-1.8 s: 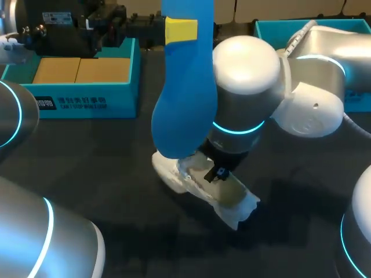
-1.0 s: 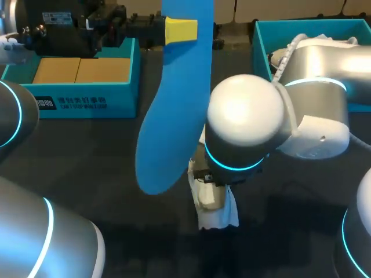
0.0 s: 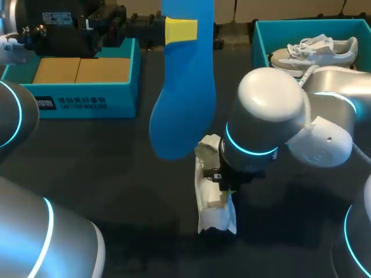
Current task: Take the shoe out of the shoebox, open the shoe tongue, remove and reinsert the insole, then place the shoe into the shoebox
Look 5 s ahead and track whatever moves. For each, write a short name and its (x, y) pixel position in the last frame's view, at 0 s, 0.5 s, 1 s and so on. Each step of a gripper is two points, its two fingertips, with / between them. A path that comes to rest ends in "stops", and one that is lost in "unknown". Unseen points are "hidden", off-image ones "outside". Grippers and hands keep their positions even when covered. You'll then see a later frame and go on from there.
black and blue insole: (185, 74) (185, 75) (185, 75) (185, 75) (185, 75) (185, 75) (183, 64) (178, 49) (185, 58) (195, 74) (198, 91)
robot's left gripper: (196, 29)/(196, 30) (196, 29)/(196, 30) (196, 29)/(196, 30) (196, 29)/(196, 30) (196, 29)/(196, 30) (196, 29)/(196, 30) (194, 32)/(194, 34) (190, 32)/(190, 35) (194, 41)/(194, 44) (199, 73)/(198, 75) (205, 92)/(204, 94)
robot's right gripper: (225, 192)/(226, 192) (224, 194)/(225, 194) (214, 184)/(235, 187) (229, 169)/(256, 177) (247, 140)/(266, 156) (264, 120)/(273, 140) (261, 112)/(267, 133) stops

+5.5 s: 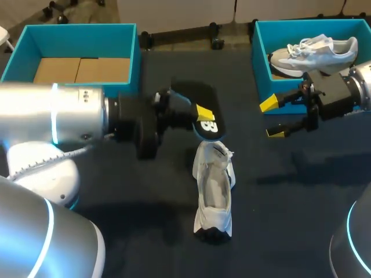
black and blue insole: (201, 108) (201, 115) (197, 117) (199, 122) (201, 125) stops
robot's left gripper: (212, 117)/(211, 119) (209, 122)/(209, 123) (207, 130)/(207, 131) (206, 134)/(205, 134) (212, 139)/(212, 140) stops
robot's right gripper: (261, 111)/(267, 133) (261, 111)/(267, 133) (261, 111)/(267, 133) (261, 111)/(267, 133) (257, 106)/(262, 129) (238, 102)/(242, 126) (218, 103)/(221, 127) (208, 101)/(212, 125) (206, 113)/(209, 126) (205, 111)/(207, 121) (204, 114)/(205, 121)

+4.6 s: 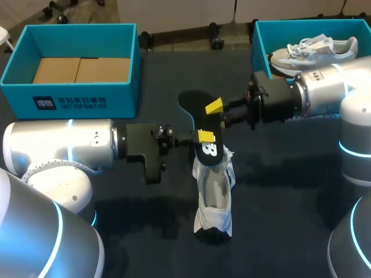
black and blue insole: (203, 126) (203, 123) (203, 115) (203, 119) (204, 119) (206, 124) (205, 131) (204, 135) stops
robot's left gripper: (213, 139)/(212, 139) (213, 139)/(212, 139) (213, 138)/(212, 139) (213, 139)/(212, 139) (213, 136)/(212, 138) (203, 122)/(195, 137) (174, 104)/(159, 125) (167, 101)/(148, 122) (160, 86)/(136, 107) (176, 69)/(145, 87) (207, 66)/(171, 77)
robot's right gripper: (206, 112)/(208, 121) (204, 113)/(205, 119) (204, 112)/(204, 115) (204, 109)/(204, 115) (204, 112)/(204, 113) (207, 121)/(207, 122) (206, 131)/(206, 132) stops

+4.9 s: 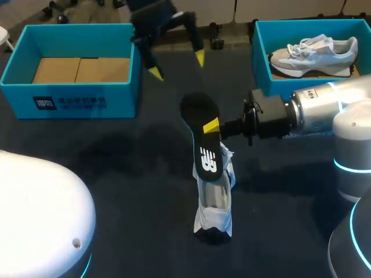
robot's left gripper: (200, 65)/(164, 78) (220, 72)/(181, 74) (227, 75)/(188, 72) (213, 70)/(173, 71) (191, 90)/(153, 97) (185, 86)/(153, 103) (169, 109)/(145, 126) (164, 111)/(155, 133) (171, 111)/(174, 136) (185, 108)/(189, 131) (197, 112)/(197, 125)

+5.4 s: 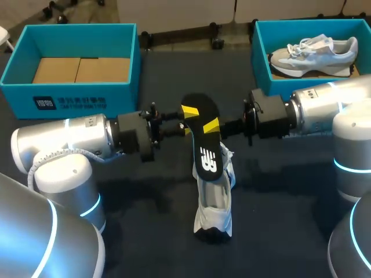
black and blue insole: (204, 135) (204, 135) (205, 135) (205, 134) (199, 145) (191, 173) (186, 186) (182, 199) (180, 204) (185, 204) (190, 207)
robot's left gripper: (198, 113)/(198, 123) (201, 114)/(201, 122) (204, 116)/(204, 122) (206, 119)/(206, 121) (201, 130)/(201, 132) (196, 154)/(196, 156) (198, 181)/(197, 183) (198, 184)/(198, 187) (193, 196)/(192, 199) (197, 197)/(197, 200) (203, 200)/(202, 203)
robot's right gripper: (204, 132)/(204, 132) (204, 132)/(204, 133) (204, 131)/(205, 132) (204, 130)/(205, 134) (219, 129)/(224, 146) (239, 133)/(243, 147) (252, 156)/(250, 156) (261, 175)/(248, 160) (261, 202)/(245, 179) (252, 206)/(240, 180) (244, 221)/(237, 190)

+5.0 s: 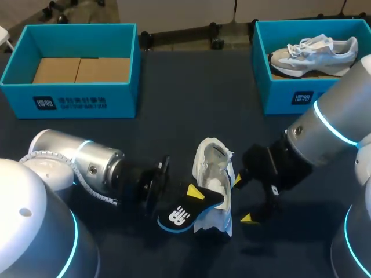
black and blue insole: (190, 207) (191, 209) (195, 206) (200, 209) (205, 210) (210, 207) (213, 207) (207, 209) (210, 206) (212, 204) (214, 204)
robot's left gripper: (203, 200)/(202, 203) (205, 202)/(204, 205) (208, 201)/(208, 204) (213, 205)/(212, 208) (218, 202)/(217, 205) (220, 200)/(220, 203) (220, 201)/(220, 203) (215, 201)/(214, 204) (216, 199)/(216, 201) (218, 198)/(217, 200) (218, 197)/(218, 199)

